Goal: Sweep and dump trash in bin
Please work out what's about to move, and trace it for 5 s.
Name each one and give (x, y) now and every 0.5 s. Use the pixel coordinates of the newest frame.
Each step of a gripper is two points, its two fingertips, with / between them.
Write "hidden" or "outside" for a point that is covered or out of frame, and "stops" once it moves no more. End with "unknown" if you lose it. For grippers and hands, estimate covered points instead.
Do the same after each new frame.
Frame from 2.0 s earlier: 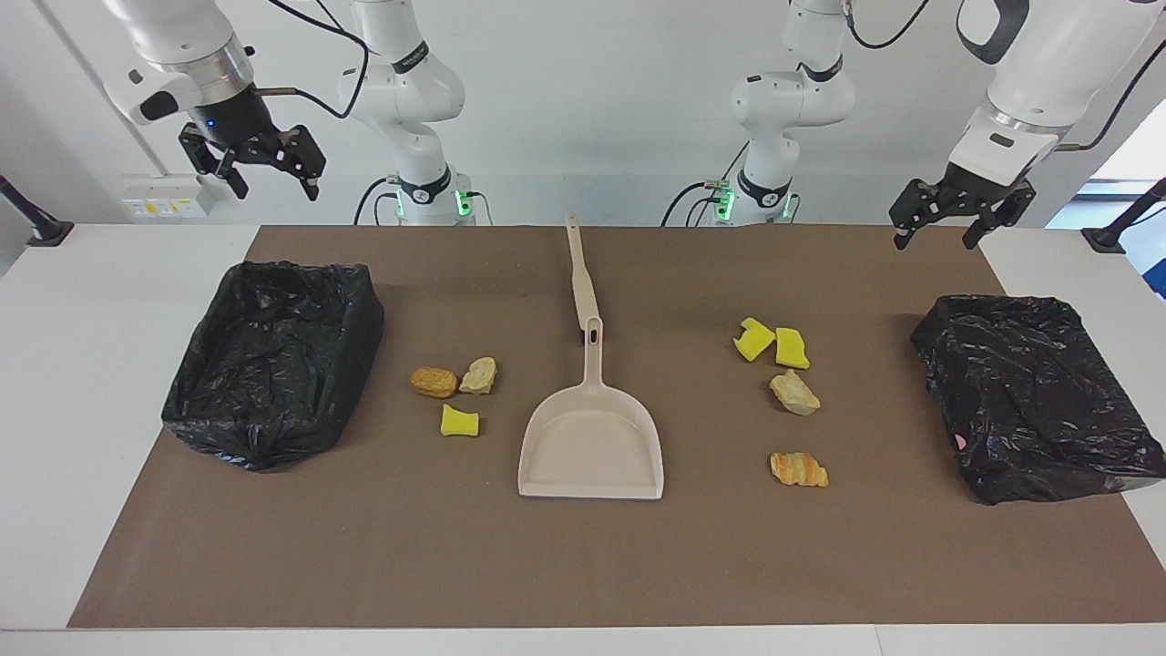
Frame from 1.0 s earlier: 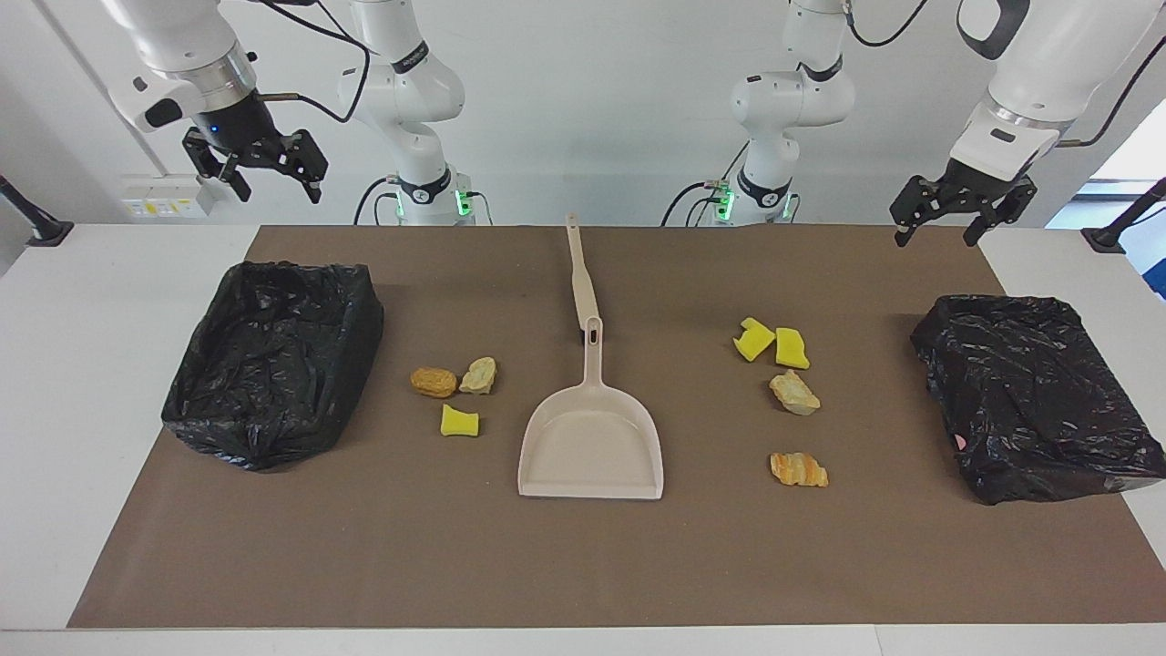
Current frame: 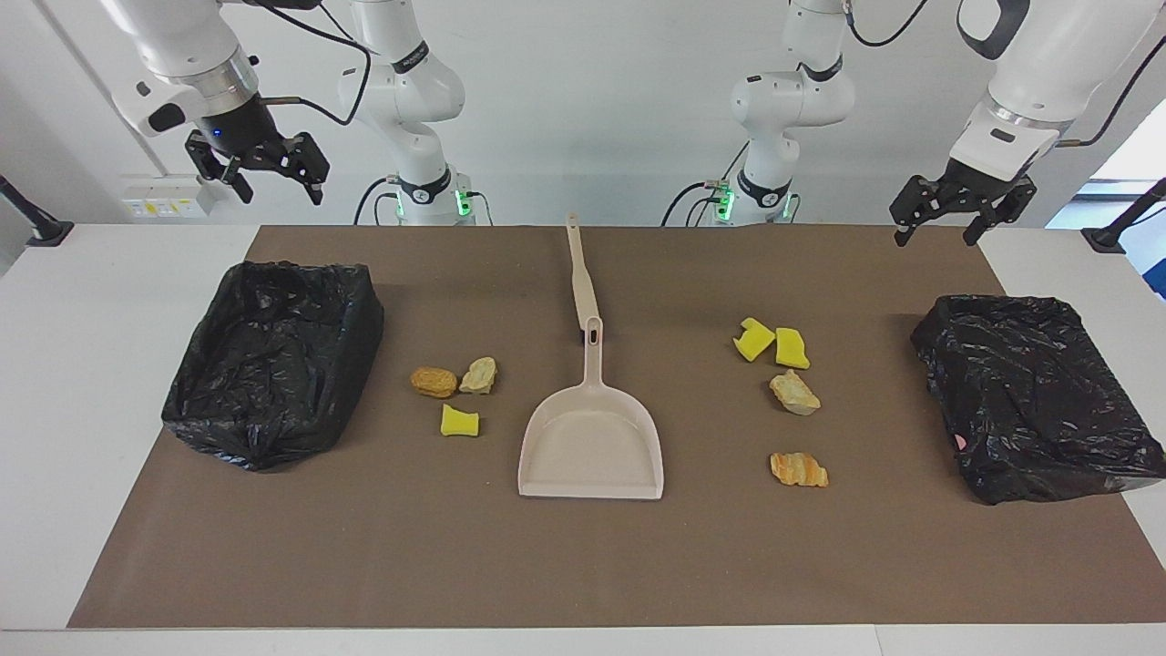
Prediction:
beige dustpan: (590, 434) (590, 434) (590, 434) (590, 434) (590, 434) (590, 434) (584, 434) (578, 443) (553, 453) (512, 450) (510, 437)
robot's left gripper: (904, 241)/(968, 240) (901, 242)/(965, 240) (869, 279)/(930, 280) (831, 315)/(887, 319) (799, 312)/(853, 319) (724, 309)/(773, 318) (641, 285)/(686, 294) (583, 261)/(626, 269) (558, 250)/(601, 259) (549, 252)/(588, 256) (562, 253)/(587, 254)
robot's right gripper: (251, 199)/(316, 200) (286, 247)/(351, 247) (366, 335)/(427, 337) (476, 366)/(529, 369) (542, 360)/(594, 362) (558, 363)/(608, 364) (575, 364)/(598, 364) (568, 368)/(585, 367) (514, 388)/(531, 382) (453, 395)/(468, 384) (433, 401)/(444, 387)

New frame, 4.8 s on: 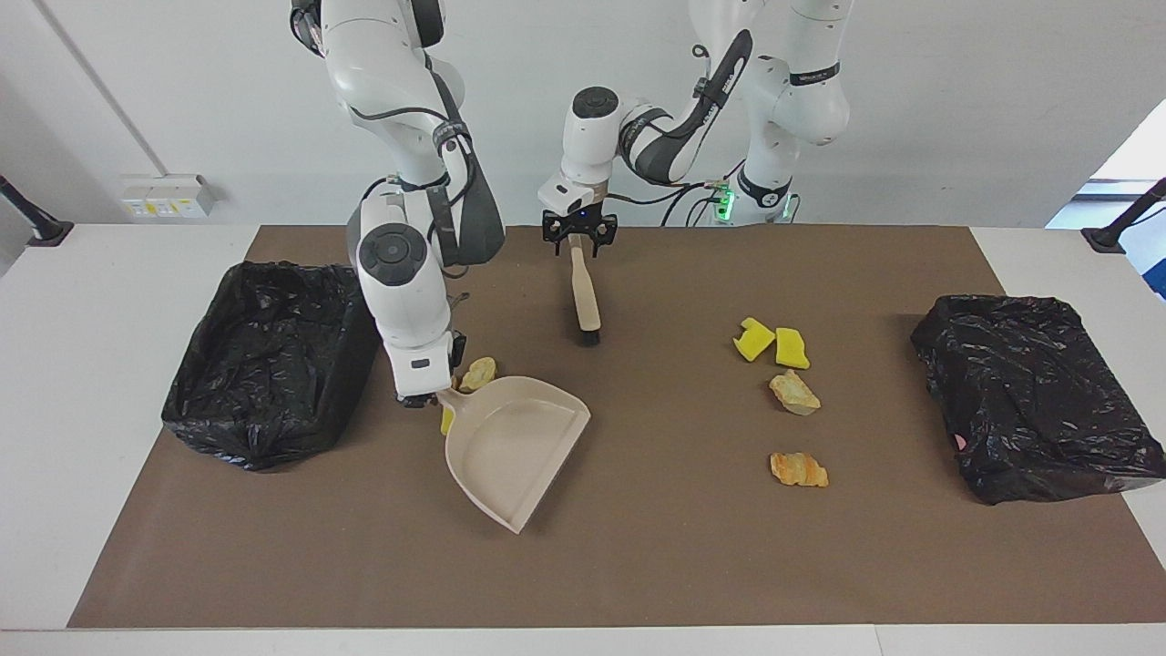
beige dustpan: (508, 441) (512, 430) (517, 428) (539, 418) (560, 408) (576, 399) (581, 395) (582, 390) (584, 381) (589, 374) (596, 368)
beige hand brush: (583, 284) (579, 286) (608, 299) (707, 357) (801, 413) (843, 447) (779, 411) (742, 374) (775, 356) (823, 338) (816, 325)
large pale bread chunk: (794, 392) (794, 392) (794, 392) (794, 392) (794, 392) (794, 392) (788, 386) (777, 377) (772, 374) stops
striped croissant piece: (798, 470) (798, 470) (798, 470) (798, 470) (798, 470) (790, 466) (738, 428) (698, 383) (691, 368) stops
robot's left gripper: (556, 252)/(590, 254) (569, 255)/(581, 256) (593, 263)/(605, 263) (683, 310)/(696, 310) (793, 364)/(808, 365) (857, 403)/(873, 409) (815, 381)/(826, 391) (770, 325)/(778, 336) (802, 310)/(816, 317) (812, 289)/(826, 288) (795, 292)/(807, 288)
robot's right gripper: (433, 401)/(445, 387) (434, 401)/(444, 386) (440, 400)/(449, 385) (464, 393)/(472, 378) (488, 386)/(494, 371) (503, 382)/(508, 366) (505, 381)/(511, 365) (508, 378)/(513, 363) (513, 376)/(516, 361) (519, 373)/(521, 357) (526, 369)/(527, 354)

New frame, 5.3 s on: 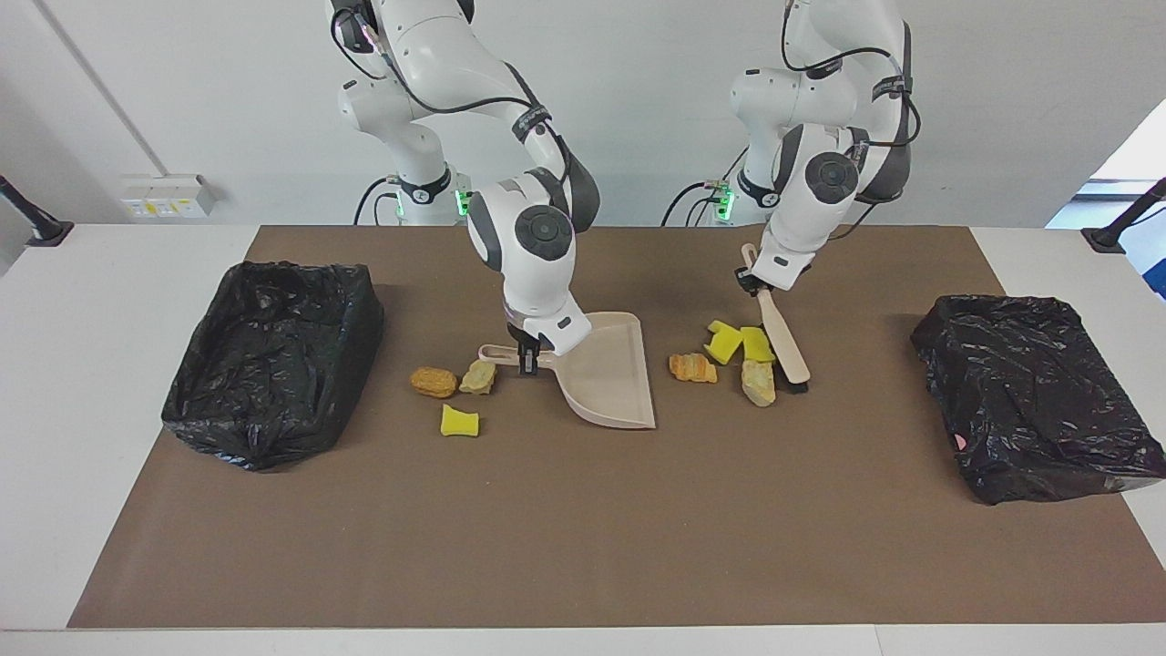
beige dustpan: (596, 368) (596, 368) (592, 370) (592, 370) (591, 370) (588, 372) (588, 372) (574, 377) (512, 371) (395, 351) (283, 338)
beige hand brush: (778, 330) (707, 337) (632, 316) (631, 315) (665, 324) (637, 317) (642, 321) (689, 325) (666, 301) (627, 273) (616, 264)
yellow-green sponge piece: (723, 341) (660, 330) (599, 332) (592, 328) (592, 329) (580, 336) (570, 348) (557, 350) (498, 339) (385, 314) (280, 297)
yellow-green sponge piece: (756, 344) (680, 341) (626, 334) (616, 335) (614, 336) (599, 338) (587, 341) (576, 342) (524, 331) (417, 308) (315, 297)
large pale bread chunk: (758, 381) (700, 390) (637, 361) (634, 363) (629, 363) (613, 362) (611, 360) (600, 366) (544, 361) (428, 343) (317, 334)
striped croissant piece: (691, 368) (663, 373) (609, 391) (596, 390) (595, 392) (592, 397) (592, 397) (574, 402) (505, 396) (378, 374) (258, 355)
robot's left gripper: (752, 293)/(764, 291) (685, 300)/(697, 299) (619, 282)/(631, 284) (613, 273)/(626, 276) (660, 289)/(672, 290) (619, 276)/(631, 278) (630, 285)/(642, 287) (684, 287)/(697, 286) (658, 266)/(671, 266) (606, 233)/(618, 233) (600, 231)/(612, 231)
robot's right gripper: (526, 369)/(526, 354) (526, 369)/(526, 354) (523, 370)/(523, 355) (524, 370)/(525, 354) (524, 370)/(525, 354) (521, 371)/(522, 355) (521, 371)/(522, 355) (504, 374)/(506, 358) (437, 355)/(444, 339) (314, 312)/(327, 296) (175, 287)/(192, 273)

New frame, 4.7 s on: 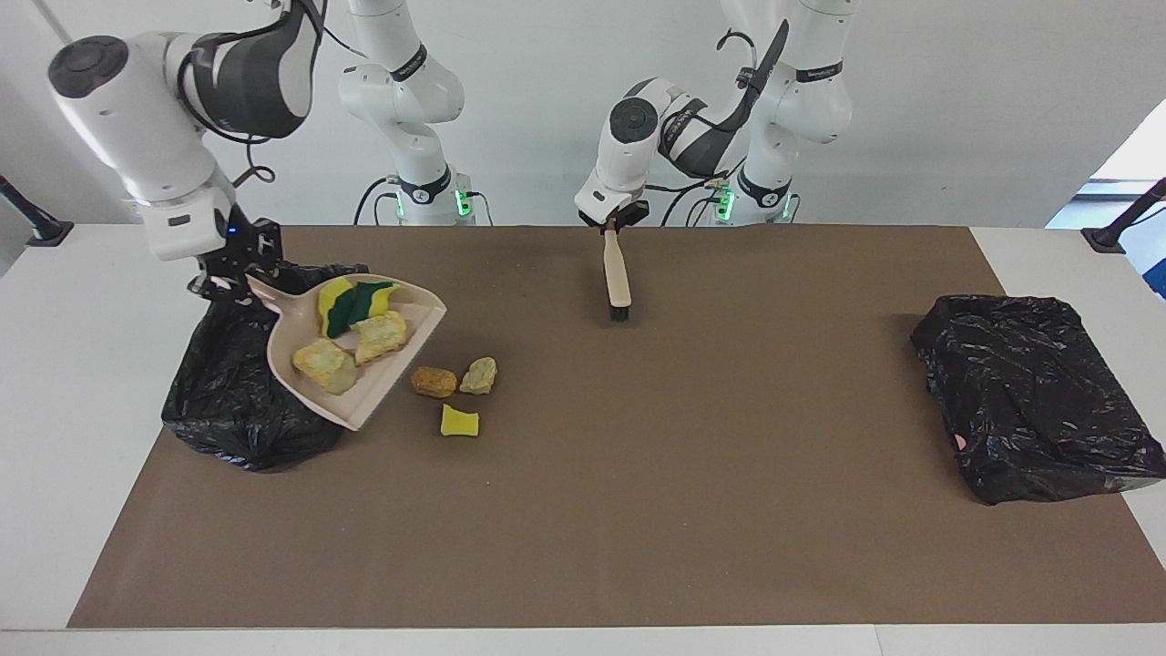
beige dustpan: (346, 343) (247, 335) (199, 333) (200, 331) (194, 333) (172, 329) (150, 335) (133, 324) (153, 308) (209, 311) (340, 343)
yellow-green sponge piece: (337, 304) (249, 293) (208, 296) (220, 306) (226, 324) (217, 324) (208, 330) (222, 333) (236, 321) hidden hidden
yellow-green sponge piece: (372, 299) (283, 296) (242, 303) (247, 317) (254, 332) (243, 335) (230, 340) (229, 326) (250, 325) hidden hidden
large pale bread chunk: (379, 335) (282, 333) (234, 339) (256, 347) (256, 369) (248, 372) (246, 376) (245, 374) (244, 369) hidden hidden
striped croissant piece: (324, 364) (221, 349) (173, 343) (202, 349) (273, 377) (290, 384) stops
robot's left gripper: (601, 231)/(613, 230) (600, 231)/(611, 230) (594, 234)/(619, 232) (615, 258)/(658, 254) (690, 299)/(738, 298) (799, 293)/(853, 301) (850, 272)/(908, 276) (864, 263)/(923, 263) stops
robot's right gripper: (261, 307)/(275, 292) (149, 276)/(167, 263) (133, 263)/(154, 255) (143, 251)/(164, 243) (130, 259)/(152, 251) (101, 253)/(124, 244) (76, 262)/(96, 250) (47, 256)/(65, 243) (21, 207)/(41, 193) (113, 239)/(133, 227) (260, 276)/(280, 266)

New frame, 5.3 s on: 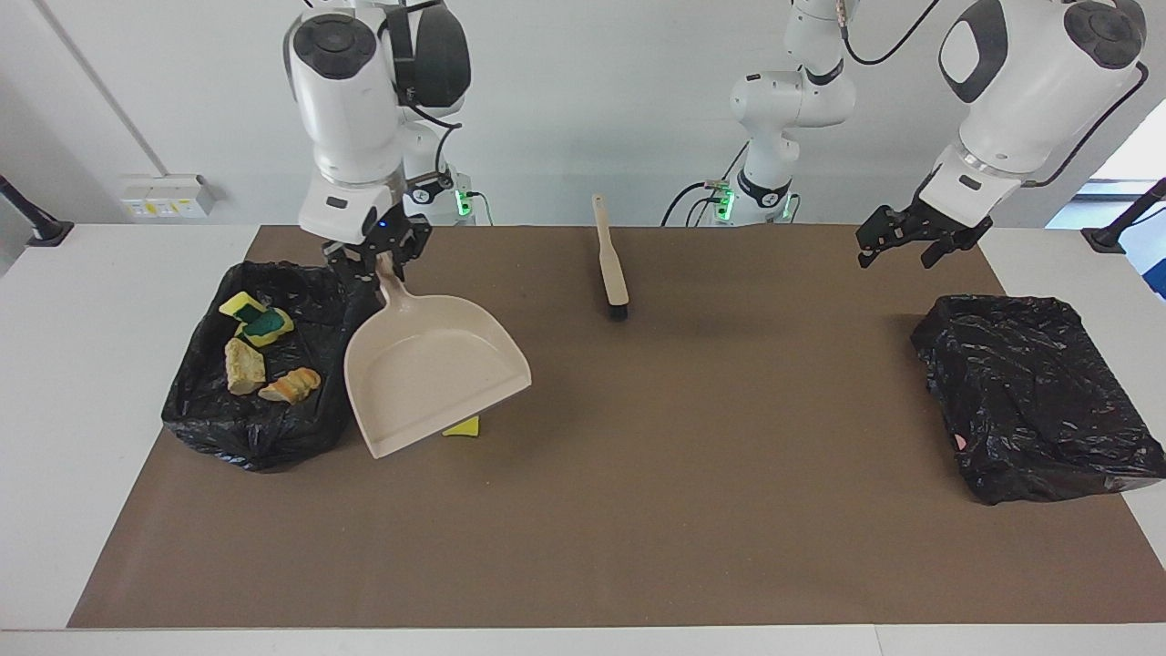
beige dustpan: (430, 363) (542, 398) (614, 422) (649, 430) stops
robot's left gripper: (866, 263)/(925, 262) (866, 263)/(925, 262) (866, 263)/(925, 262) (866, 263)/(925, 262) (866, 263)/(925, 262) (866, 263)/(925, 262) (866, 263)/(925, 262) (865, 263)/(924, 262) (844, 307)/(906, 310) (719, 356)/(775, 359) (635, 359)/(687, 365)
robot's right gripper: (378, 286)/(399, 279) (517, 320)/(536, 318) (601, 348)/(619, 347) (625, 364)/(641, 362) (621, 365)/(654, 362) (603, 327)/(655, 322) (588, 247)/(637, 241) (582, 224)/(627, 218) (578, 219)/(620, 212) (583, 218)/(620, 211) (599, 219)/(610, 217)

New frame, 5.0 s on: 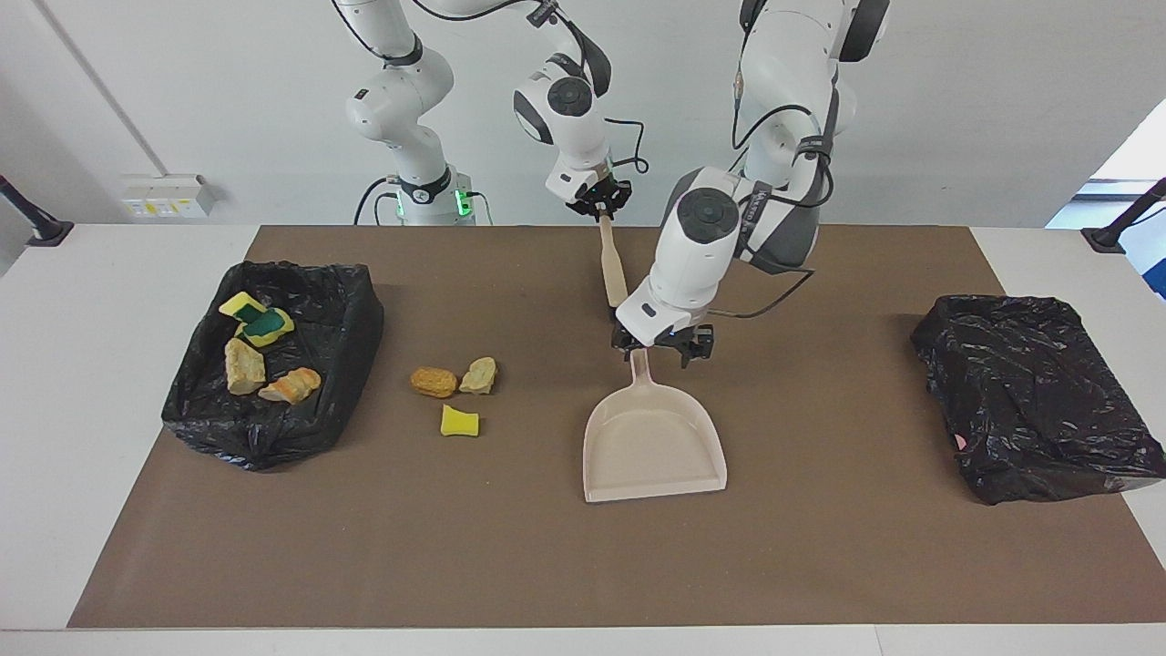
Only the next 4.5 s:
beige dustpan: (652, 436) (645, 435) (635, 433) (659, 428) (665, 414) (665, 393) (639, 373) (620, 363) stops
beige hand brush: (610, 264) (585, 262) (495, 274) (403, 314) (404, 352) (455, 354) (455, 351) (427, 349) (481, 348) (551, 328)
golden-brown bread roll: (434, 381) (434, 381) (434, 381) (434, 381) (439, 381) (480, 384) (498, 388) (490, 390) (515, 386) (593, 366)
small pale bread chunk: (479, 375) (479, 375) (479, 375) (479, 375) (482, 375) (502, 368) (512, 366) (508, 370) (521, 358) (578, 340)
yellow sponge piece: (459, 421) (459, 421) (459, 421) (459, 421) (459, 421) (480, 426) (498, 431) stops
robot's left gripper: (629, 357)/(681, 364) (612, 355)/(657, 361) (626, 356)/(644, 358) (676, 343)/(694, 348) (704, 340)/(720, 350) (744, 343)/(753, 358) (699, 334)/(705, 349) (687, 330)/(692, 344) stops
robot's right gripper: (599, 220)/(611, 217) (582, 214)/(594, 212) (497, 212)/(510, 212) (389, 255)/(404, 256) (392, 295)/(406, 295) (463, 292)/(476, 291) (464, 286)/(478, 287) (419, 286)/(433, 286) (468, 293)/(481, 292) (541, 269)/(553, 267)

